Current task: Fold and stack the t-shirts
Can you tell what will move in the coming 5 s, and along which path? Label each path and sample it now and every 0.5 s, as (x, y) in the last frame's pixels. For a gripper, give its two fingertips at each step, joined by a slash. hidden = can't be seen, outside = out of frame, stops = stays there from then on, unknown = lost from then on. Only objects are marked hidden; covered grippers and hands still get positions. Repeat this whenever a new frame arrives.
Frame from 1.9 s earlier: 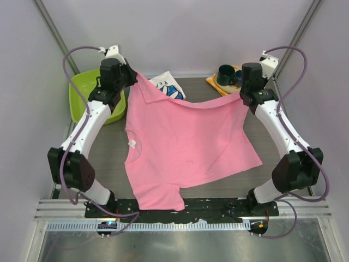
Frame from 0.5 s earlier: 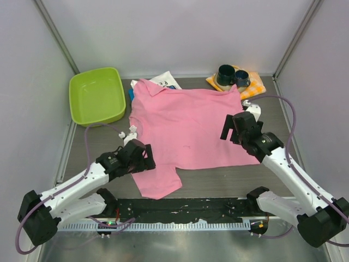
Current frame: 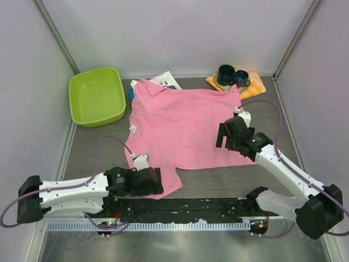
robot's left gripper: (143, 191)/(162, 189) (138, 197)/(157, 192) (144, 193)/(158, 189) (153, 189)/(155, 189) (146, 179)/(147, 179) (136, 167)/(137, 167) (150, 156)/(150, 156) (137, 151)/(138, 151) (136, 154)/(137, 154) stops
robot's right gripper: (220, 142)/(240, 145) (219, 141)/(238, 144) (220, 141)/(240, 144) (223, 140)/(243, 144) (232, 147)/(251, 154) (241, 152)/(257, 163) (238, 152)/(253, 162) (243, 153)/(258, 164) (243, 156)/(256, 166) (252, 159)/(261, 168) (257, 161)/(257, 161)

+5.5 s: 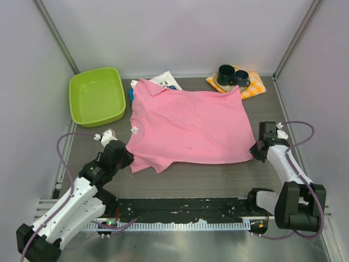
pink t-shirt: (186, 128) (185, 122) (183, 115) (182, 113) (184, 117) stops
robot's left gripper: (131, 155)/(132, 155) (126, 149)/(127, 149) (126, 137)/(126, 137) (123, 124)/(123, 124) (131, 120)/(131, 120) (140, 110)/(140, 110) (140, 107)/(140, 107) (130, 102)/(147, 96) (137, 120)/(154, 113) (142, 135)/(158, 129) (143, 135)/(159, 130)
robot's right gripper: (254, 156)/(254, 156) (249, 144)/(249, 144) (253, 122)/(253, 122) (255, 117)/(255, 117) (252, 125)/(252, 125) (250, 128)/(250, 128) (246, 125)/(247, 125) (239, 114)/(251, 124) (228, 110)/(244, 119) (228, 125)/(244, 132) (227, 130)/(243, 137)

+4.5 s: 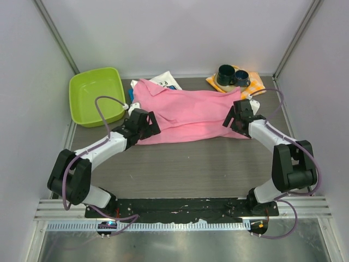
pink t-shirt: (184, 115) (184, 115) (184, 115) (185, 117) (185, 117) (185, 117) (186, 120) (185, 126) (185, 129) stops
robot's left gripper: (142, 135)/(158, 129) (142, 136)/(159, 130) (135, 141)/(152, 136) (132, 141)/(150, 135) (136, 133)/(153, 127) (138, 140)/(155, 135) (130, 147)/(147, 142) (122, 153)/(140, 146) (127, 137)/(145, 129) (151, 136)/(167, 130) (160, 138)/(174, 133)
robot's right gripper: (228, 125)/(244, 133) (227, 131)/(243, 137) (227, 131)/(243, 138) (232, 136)/(250, 142) (242, 133)/(260, 138) (242, 140)/(259, 144) (246, 141)/(262, 144) (241, 160)/(258, 163) (225, 141)/(243, 144) (194, 138)/(211, 140) (183, 145)/(198, 146)

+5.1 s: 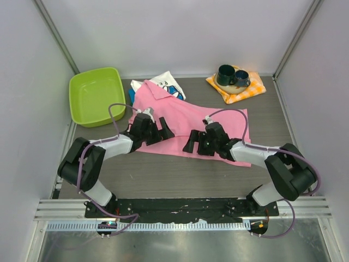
pink t-shirt: (185, 129) (183, 132) (183, 141) (183, 141) (183, 141) (182, 143) (179, 147) (179, 150) stops
robot's left gripper: (160, 140)/(174, 135) (157, 152)/(172, 147) (149, 170)/(166, 165) (142, 172)/(160, 167) (137, 157)/(156, 151) (138, 164)/(156, 159) (129, 173)/(145, 165) (126, 176)/(143, 167) (128, 160)/(146, 152) (107, 152)/(123, 140) (102, 153)/(118, 140)
robot's right gripper: (184, 149)/(198, 152) (185, 153)/(198, 155) (191, 172)/(205, 172) (193, 169)/(210, 168) (209, 152)/(227, 154) (213, 158)/(231, 162) (210, 165)/(228, 170) (215, 169)/(235, 173) (167, 159)/(183, 155) (145, 174)/(156, 162) (141, 174)/(148, 161)

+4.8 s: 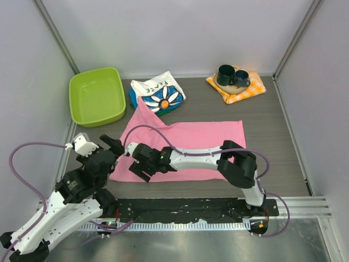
pink t-shirt: (179, 150) (179, 150) (179, 150) (179, 150) (180, 149) (181, 148) (182, 147) (181, 148) (180, 150) (179, 154) (178, 157)
robot's left gripper: (104, 153)/(120, 140) (100, 153)/(116, 140) (100, 152)/(116, 140) (101, 153)/(117, 140) (101, 153)/(118, 141) (121, 156)/(139, 147) (143, 157)/(161, 153) (143, 163)/(160, 159) (139, 171)/(155, 166) (139, 179)/(155, 173) (133, 139)/(152, 133)
robot's right gripper: (143, 176)/(151, 162) (140, 171)/(145, 160) (143, 164)/(143, 164) (146, 154)/(146, 154) (160, 126)/(160, 126) (170, 132)/(186, 124) (217, 132)/(236, 136) (216, 152)/(234, 158) (215, 153)/(233, 158) (215, 152)/(234, 157) (202, 129)/(220, 132)

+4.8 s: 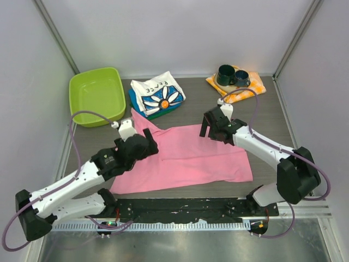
robot's left gripper: (137, 150)/(156, 144) (129, 138)/(147, 131) (140, 135)/(153, 130) (143, 135)/(149, 131) (140, 136)/(144, 133) (141, 135)/(144, 133) (142, 133)/(145, 130) (143, 133)/(146, 131) (145, 133)/(145, 132) (147, 112)/(149, 111) (137, 134)/(149, 127)
robot's right gripper: (205, 133)/(223, 137) (201, 124)/(217, 126) (207, 126)/(219, 128) (208, 128)/(220, 129) (208, 129)/(220, 130) stops

